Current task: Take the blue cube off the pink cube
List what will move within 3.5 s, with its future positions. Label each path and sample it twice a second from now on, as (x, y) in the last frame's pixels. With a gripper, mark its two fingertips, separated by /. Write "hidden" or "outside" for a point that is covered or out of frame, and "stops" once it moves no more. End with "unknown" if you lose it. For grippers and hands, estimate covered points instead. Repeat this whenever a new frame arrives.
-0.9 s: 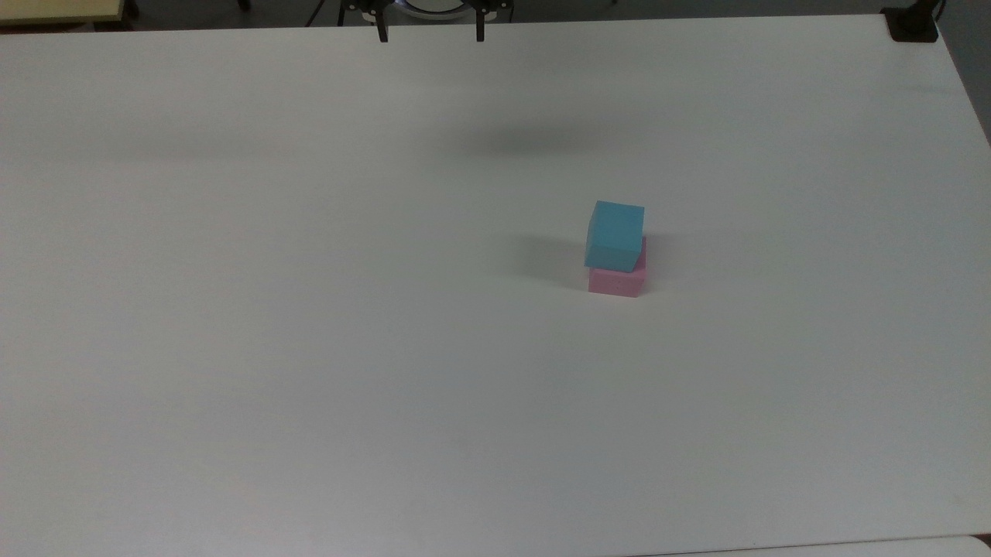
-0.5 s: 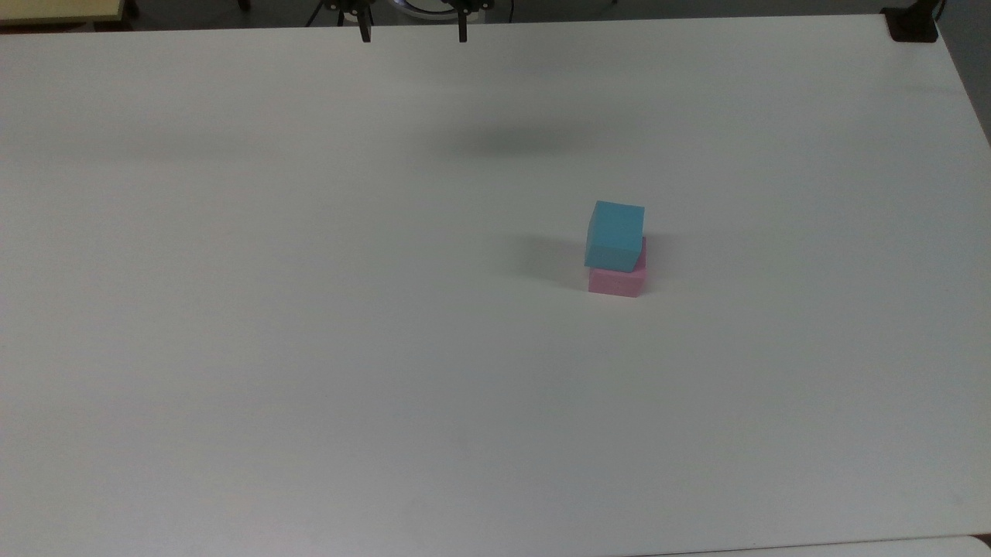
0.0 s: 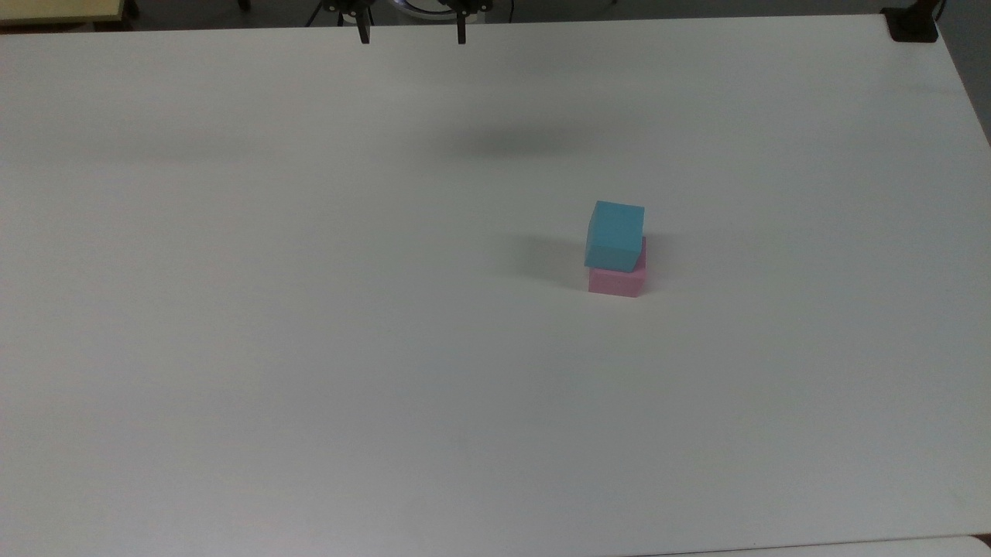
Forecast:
blue cube: (615, 235) (615, 235) (615, 235) (615, 235) (607, 239) (518, 249) (451, 280) (451, 283)
black two-finger gripper: (365, 43)/(461, 43) (485, 112)/(575, 117) (559, 176)/(642, 186) (581, 220)/(659, 233) (580, 234)/(638, 241) (492, 247)/(544, 251) (424, 277)/(476, 283) (412, 269)/(489, 280)

